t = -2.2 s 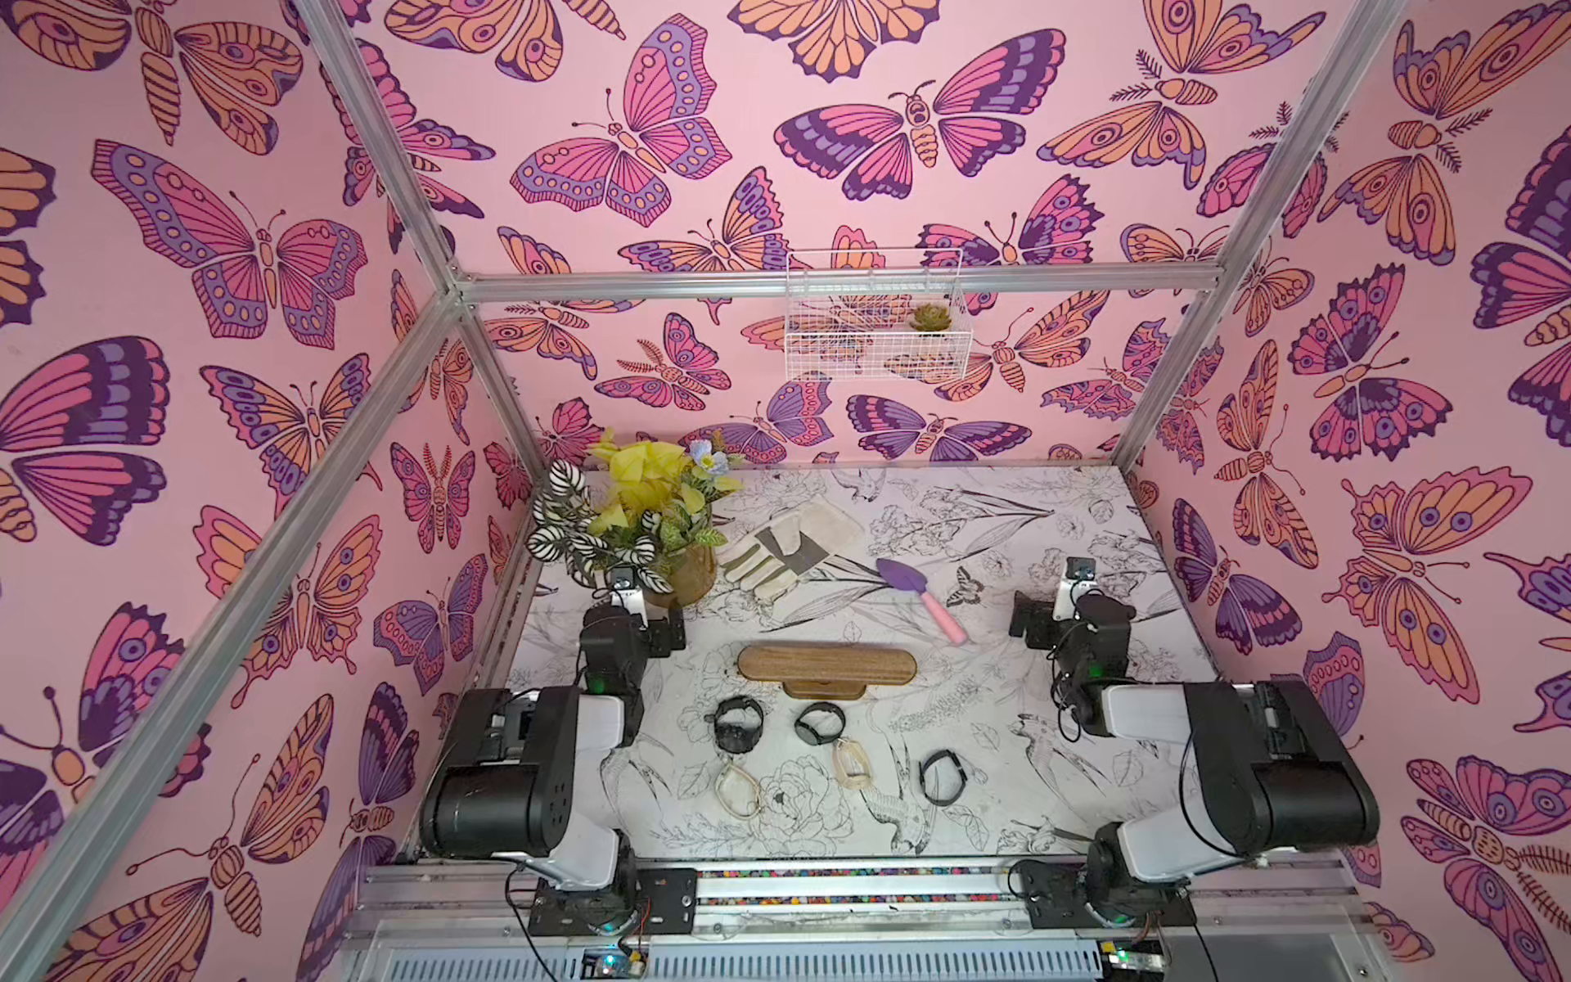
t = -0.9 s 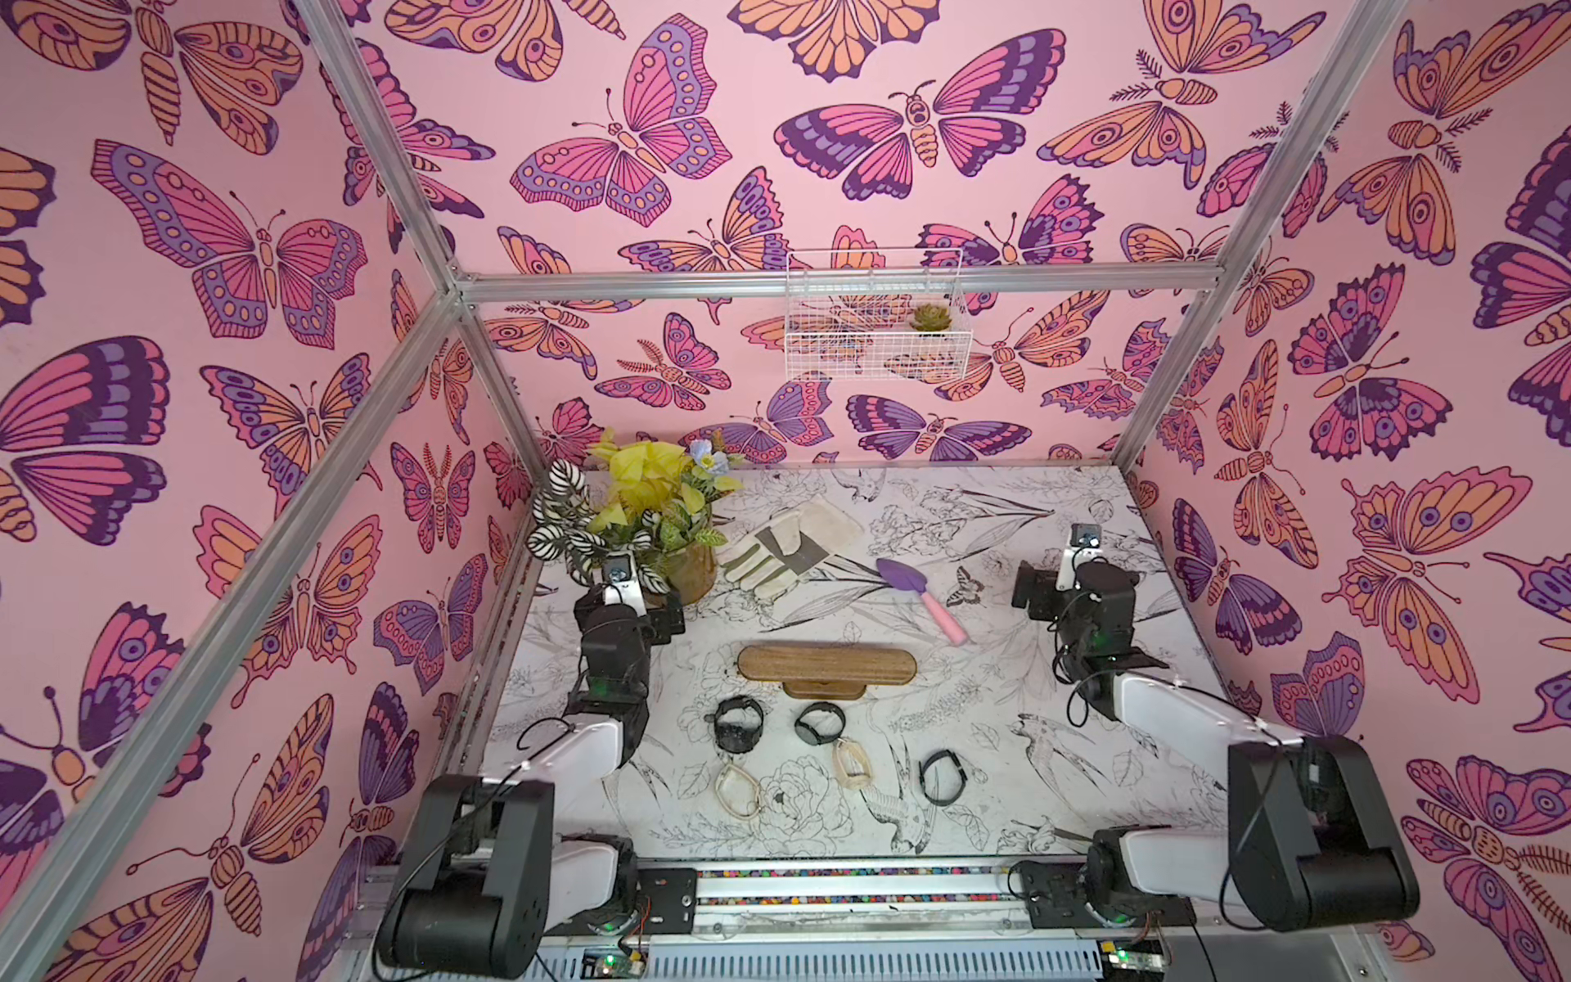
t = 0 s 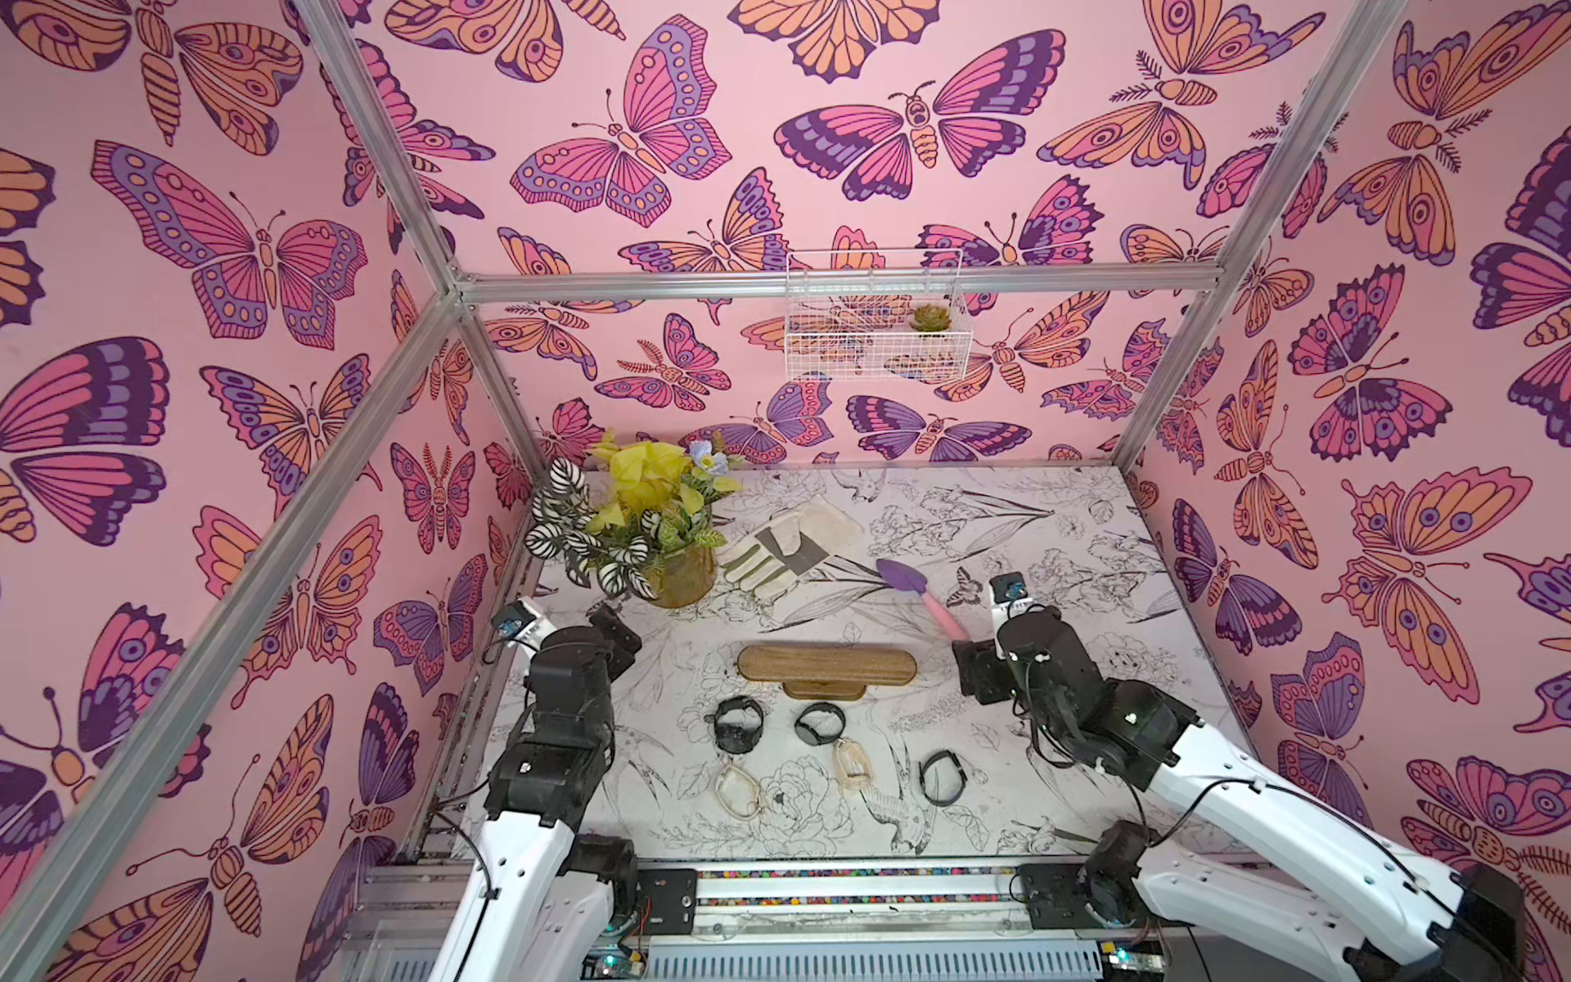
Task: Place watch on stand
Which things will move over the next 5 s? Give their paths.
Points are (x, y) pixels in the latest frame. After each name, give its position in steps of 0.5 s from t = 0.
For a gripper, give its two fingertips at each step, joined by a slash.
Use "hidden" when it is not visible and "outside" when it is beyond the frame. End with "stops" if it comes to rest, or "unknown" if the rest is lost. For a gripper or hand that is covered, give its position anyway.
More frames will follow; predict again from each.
chunky black watch: (736, 722) (736, 722) (736, 722) (736, 722) (736, 722) (736, 722) hidden hidden hidden (739, 660) (774, 611)
robot's left gripper: (563, 646)/(606, 608) (580, 670)/(615, 637) (634, 677)/(659, 657) (650, 679)/(676, 657) (642, 683)/(671, 658) (636, 695)/(665, 668) (633, 697)/(663, 668) (632, 697)/(662, 668) (636, 690)/(669, 662) (666, 662)/(697, 639) (722, 629)/(746, 616)
robot's right gripper: (954, 645)/(1004, 635) (903, 693)/(944, 675) (816, 745)/(844, 717) (771, 758)/(783, 741) (729, 746)/(746, 722) (724, 745)/(742, 720) (726, 754)/(737, 738) (723, 750)/(729, 742) (717, 711)/(723, 705) (728, 670)/(732, 667) (766, 613)/(769, 613)

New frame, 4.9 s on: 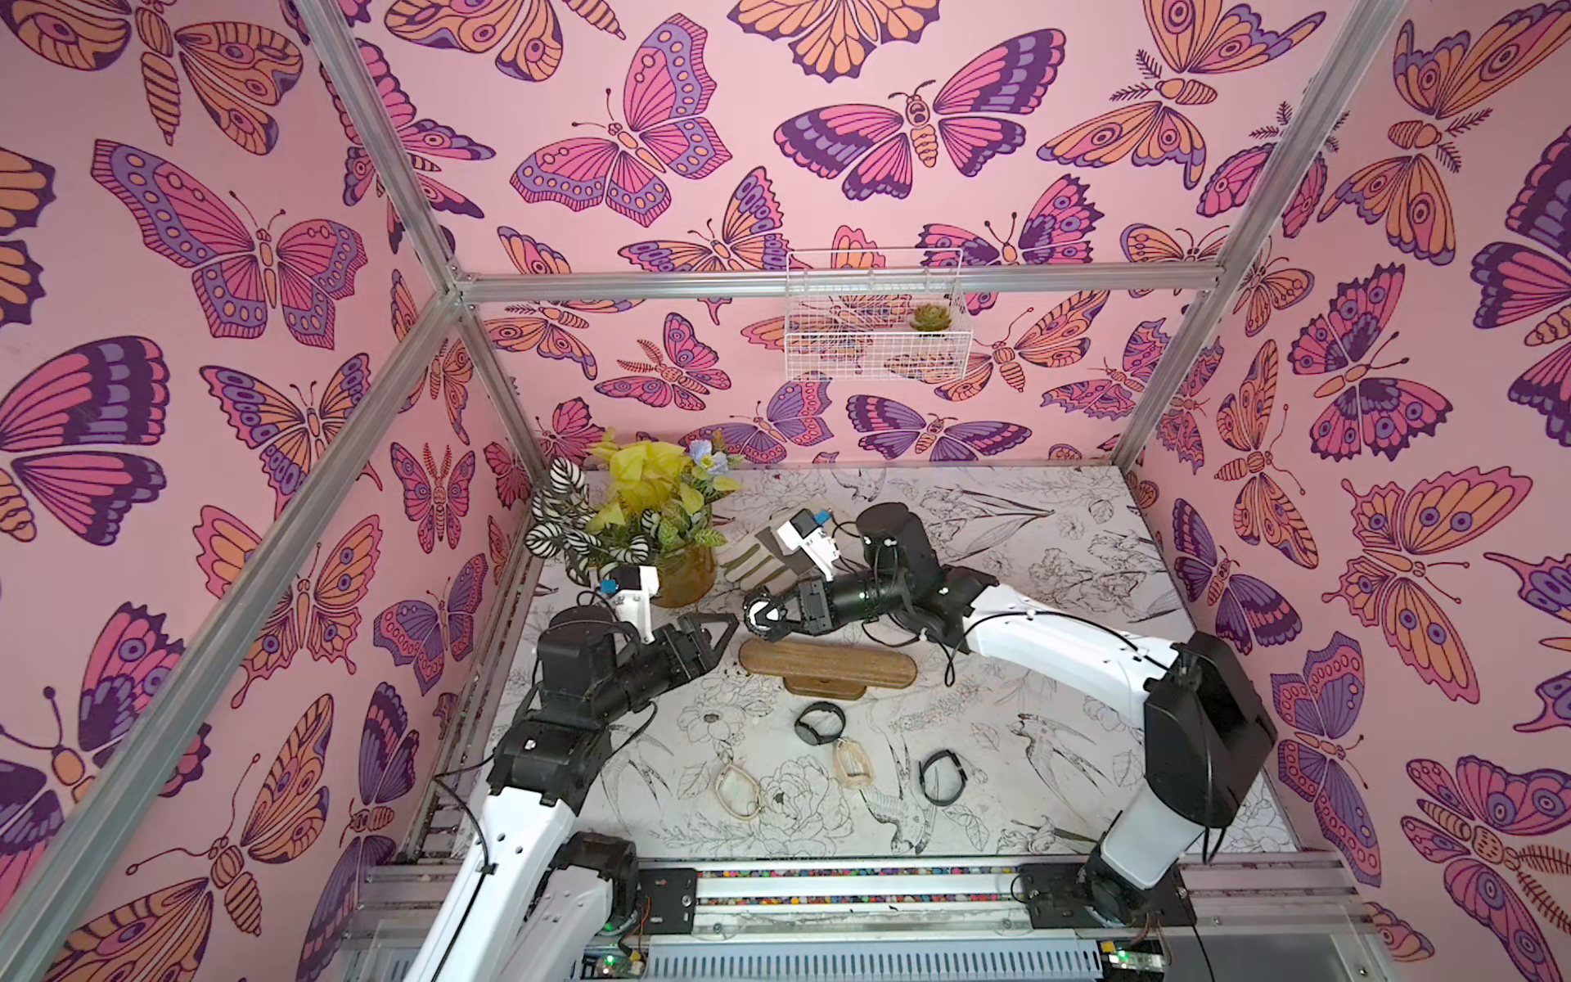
chunky black watch: (766, 614) (812, 597) (859, 577) (874, 567) (874, 570) (875, 571) (872, 567) (868, 566) (867, 571) stops
robot's left gripper: (710, 633)/(736, 619) (774, 610)/(797, 603) (821, 587)/(843, 581) (846, 571)/(862, 563) (858, 561)/(867, 555) (862, 567)/(874, 560) (858, 569)/(866, 567) stops
robot's right gripper: (757, 619)/(760, 618) (809, 590)/(811, 590) (851, 577)/(853, 578) (868, 565)/(868, 567) (868, 568)/(868, 571) (868, 565)/(868, 569) (867, 559)/(866, 563) (866, 558)/(864, 563) (866, 560)/(864, 569) (868, 566)/(867, 572) (873, 572)/(873, 576)

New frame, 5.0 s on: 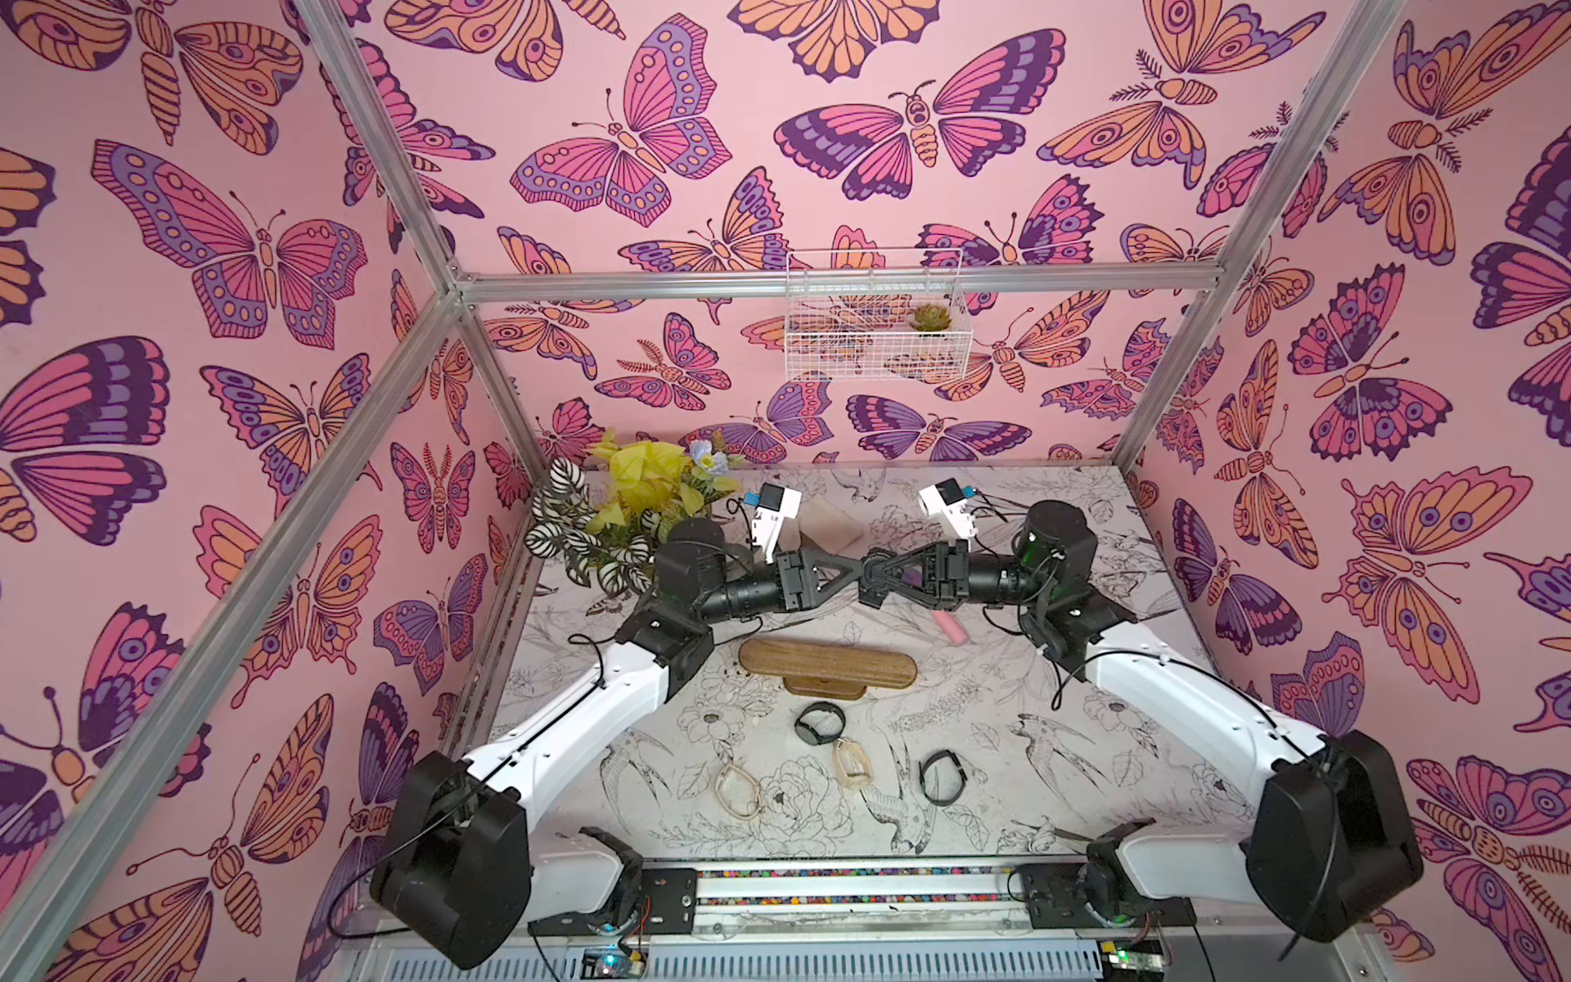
chunky black watch: (876, 577) (876, 579) (874, 582) (869, 584) (874, 583) (874, 584) (874, 587) (873, 587) (868, 583) (839, 573) (784, 588)
robot's left gripper: (853, 571)/(864, 569) (854, 571)/(864, 568) (862, 574)/(868, 572) (863, 571)/(867, 570) (860, 566)/(864, 565) (857, 575)/(865, 572) (860, 577)/(866, 575) (864, 577)/(868, 575) (864, 575)/(868, 573) (831, 559)/(833, 556) (773, 578)/(776, 574)
robot's right gripper: (873, 572)/(873, 576) (873, 574)/(872, 577) (870, 575)/(870, 579) (870, 574)/(871, 584) (872, 575)/(872, 579) (871, 577)/(871, 580) (869, 578)/(870, 582) (868, 580)/(869, 584) (870, 573)/(871, 585) (877, 586)/(878, 599) (886, 625)/(898, 634)

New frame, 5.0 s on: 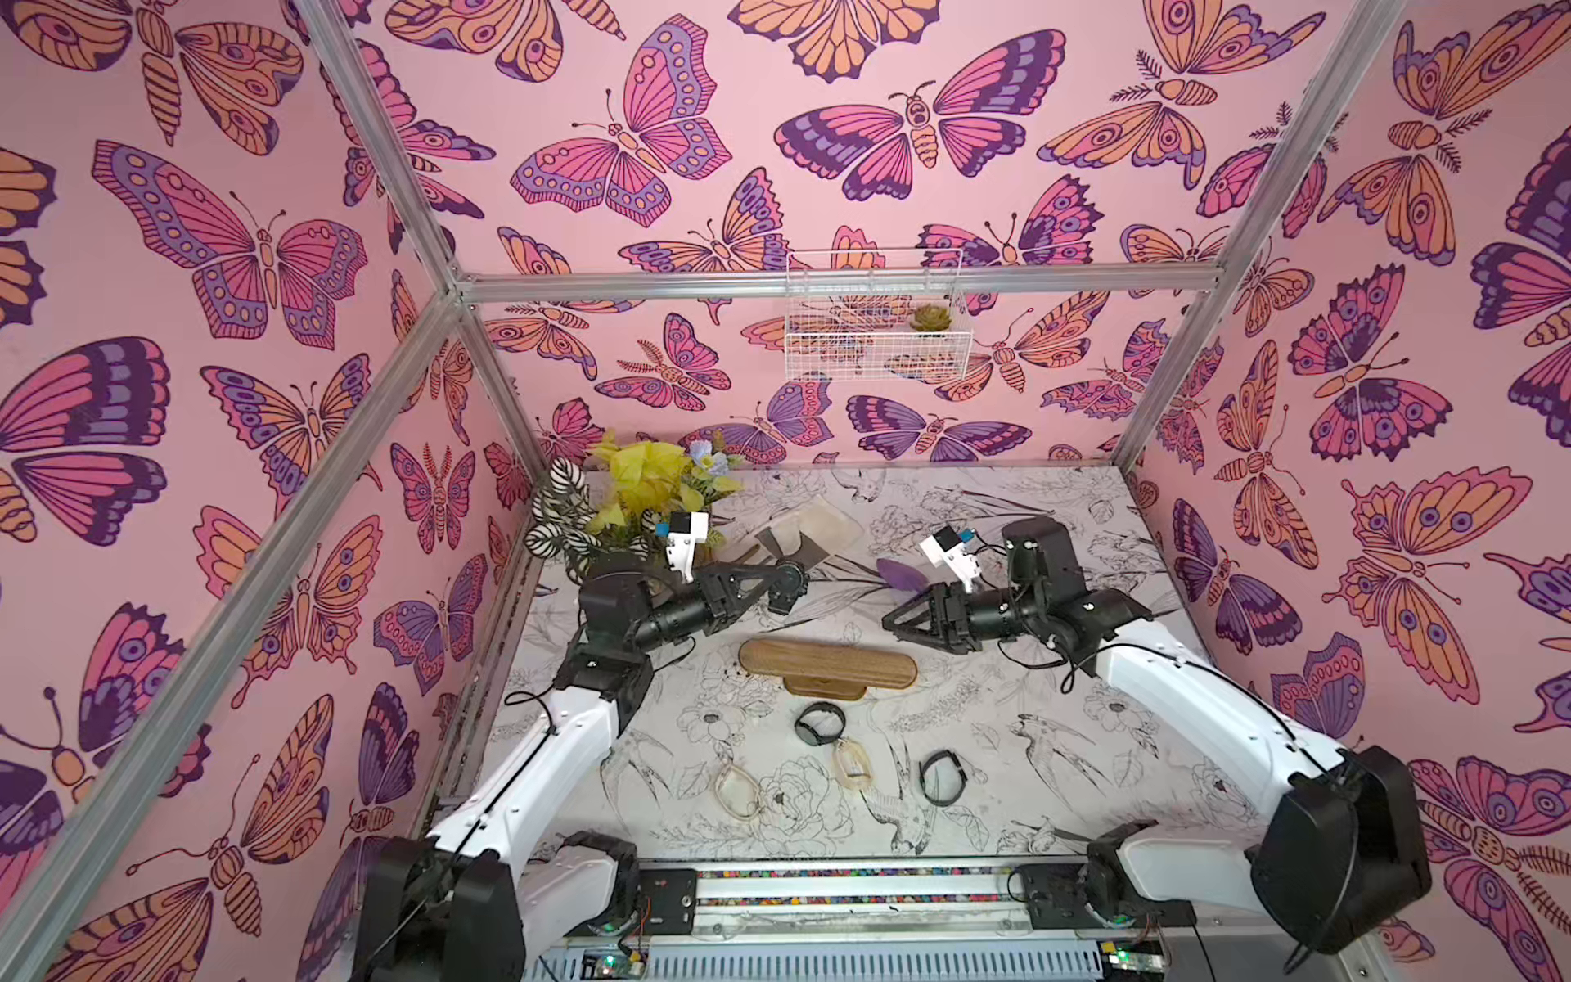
chunky black watch: (785, 584) (759, 635) (741, 642) (740, 646) (749, 651) (754, 656) (771, 659) (790, 660) stops
robot's left gripper: (775, 576)/(777, 573) (747, 628)/(751, 623) (729, 629)/(732, 623) (732, 633)/(735, 627) (739, 641)/(742, 635) (741, 647)/(744, 642) (764, 654)/(767, 649) (787, 650)/(791, 645) (792, 650)/(800, 638) (785, 657)/(799, 639) (763, 665)/(784, 648)
robot's right gripper: (885, 622)/(896, 632) (896, 665)/(917, 668) (912, 669)/(935, 668) (909, 677)/(932, 677) (906, 683)/(927, 683) (896, 675)/(915, 674) stops

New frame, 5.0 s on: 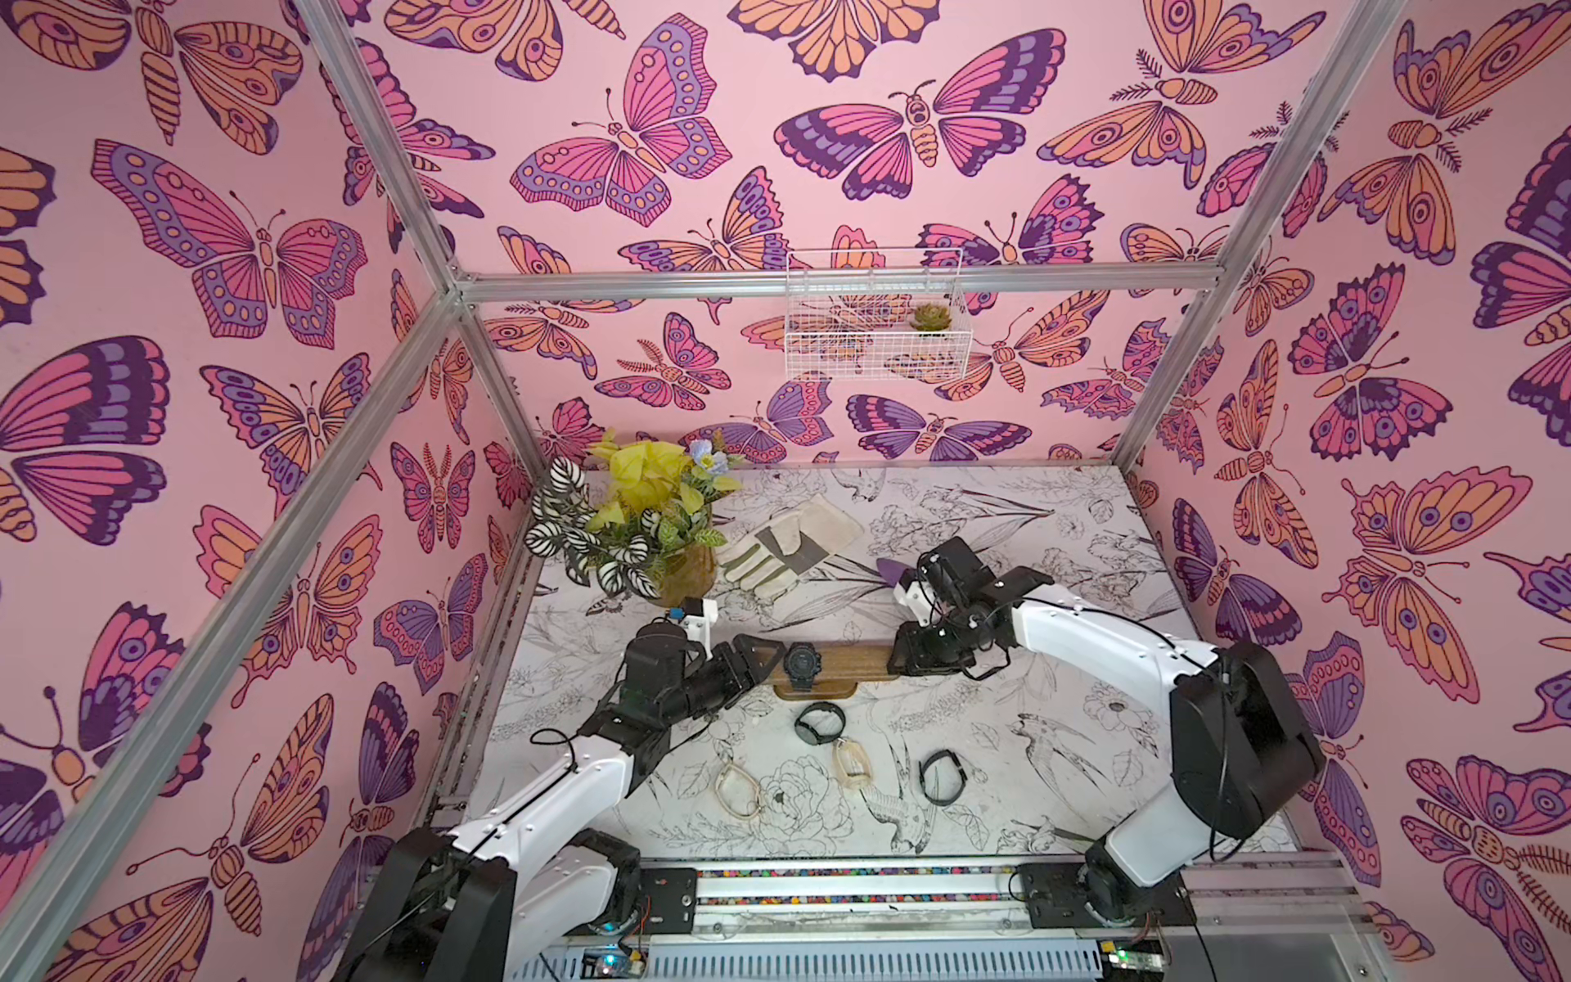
beige watch: (739, 791) (739, 791) (739, 791) (739, 791) (739, 791) (739, 789) (739, 783) (744, 772) (761, 732) (795, 672) (805, 659)
robot's left gripper: (763, 665)/(784, 648) (754, 644)/(778, 629) (694, 653)/(723, 633) (639, 695)/(671, 663) (629, 699)/(658, 664) (628, 704)/(655, 667) (630, 703)/(655, 665) (631, 703)/(656, 665) (645, 693)/(668, 656) (696, 670)/(723, 647) (764, 645)/(793, 634)
robot's right gripper: (889, 670)/(907, 669) (902, 671)/(923, 669) (832, 731)/(853, 717) (768, 785)/(786, 766) (755, 795)/(771, 775) (745, 786)/(759, 768) (744, 771)/(746, 768) (751, 757)/(751, 757) (757, 728)/(757, 728) (801, 640)/(801, 640) (805, 640)/(805, 640)

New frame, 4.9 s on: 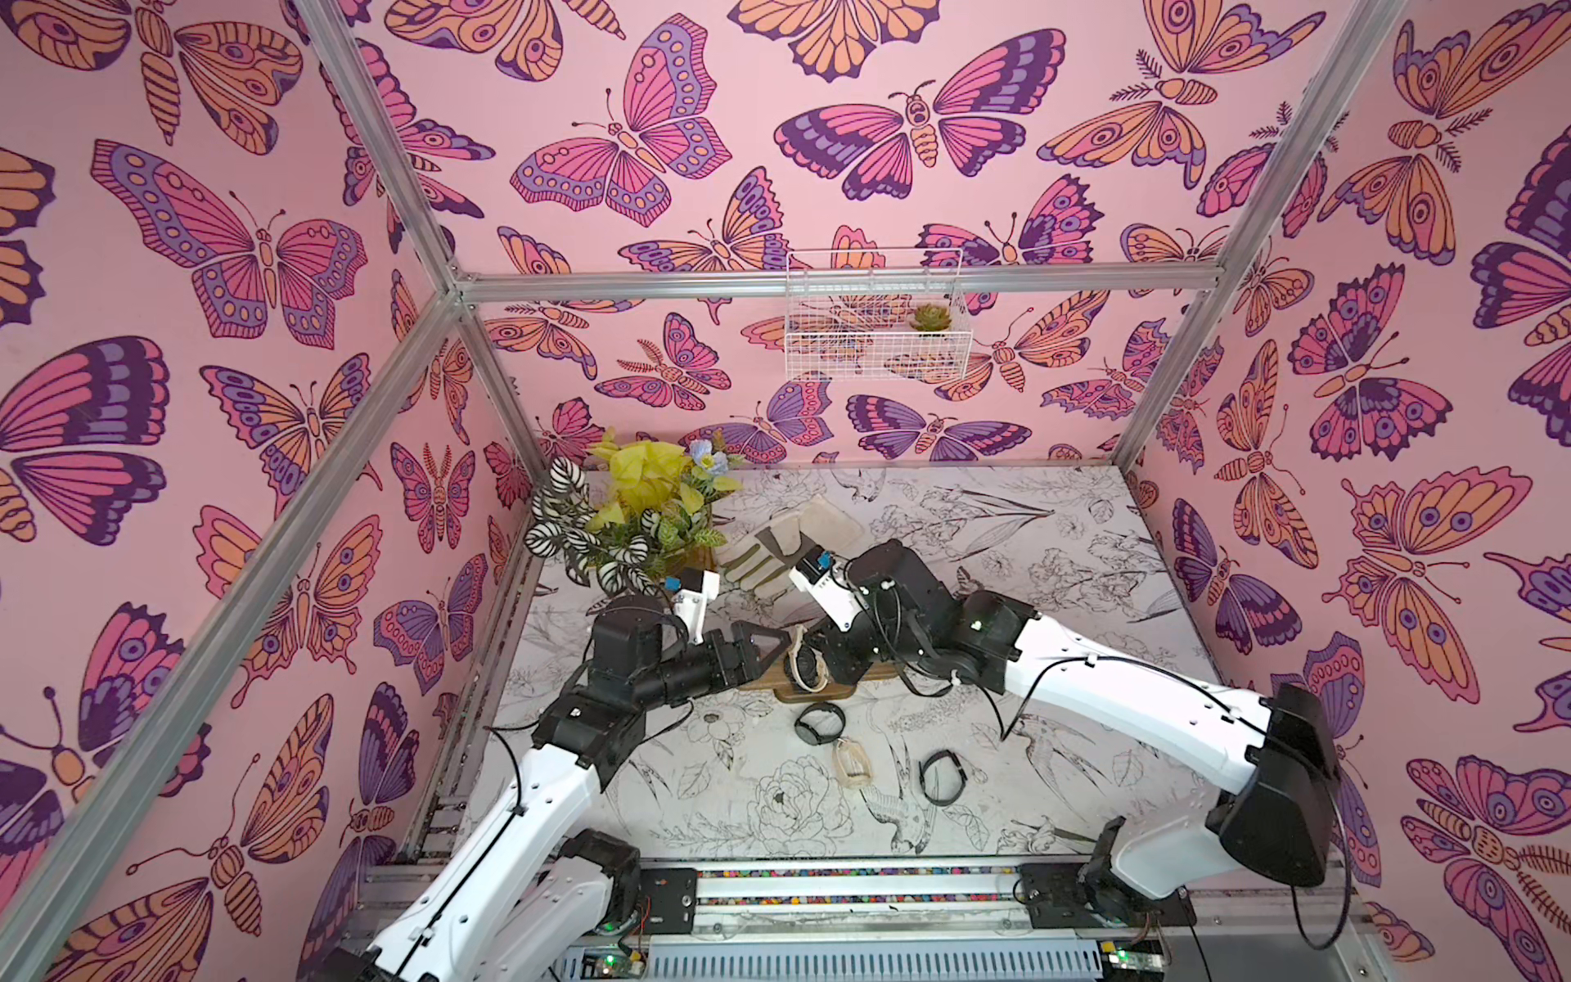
beige watch: (805, 658) (805, 665) (815, 648) (817, 633) (815, 629) (820, 631) (817, 633) (815, 631) stops
robot's left gripper: (759, 650)/(789, 638) (782, 630)/(805, 620) (799, 617)/(810, 610) stops
robot's right gripper: (806, 639)/(806, 639) (801, 643)/(801, 643) (809, 622)/(809, 622) (811, 612)/(811, 612) (810, 612)/(810, 612) (817, 610)/(817, 610) (812, 613)/(812, 613) (807, 609)/(807, 609) (804, 606)/(806, 603) stops

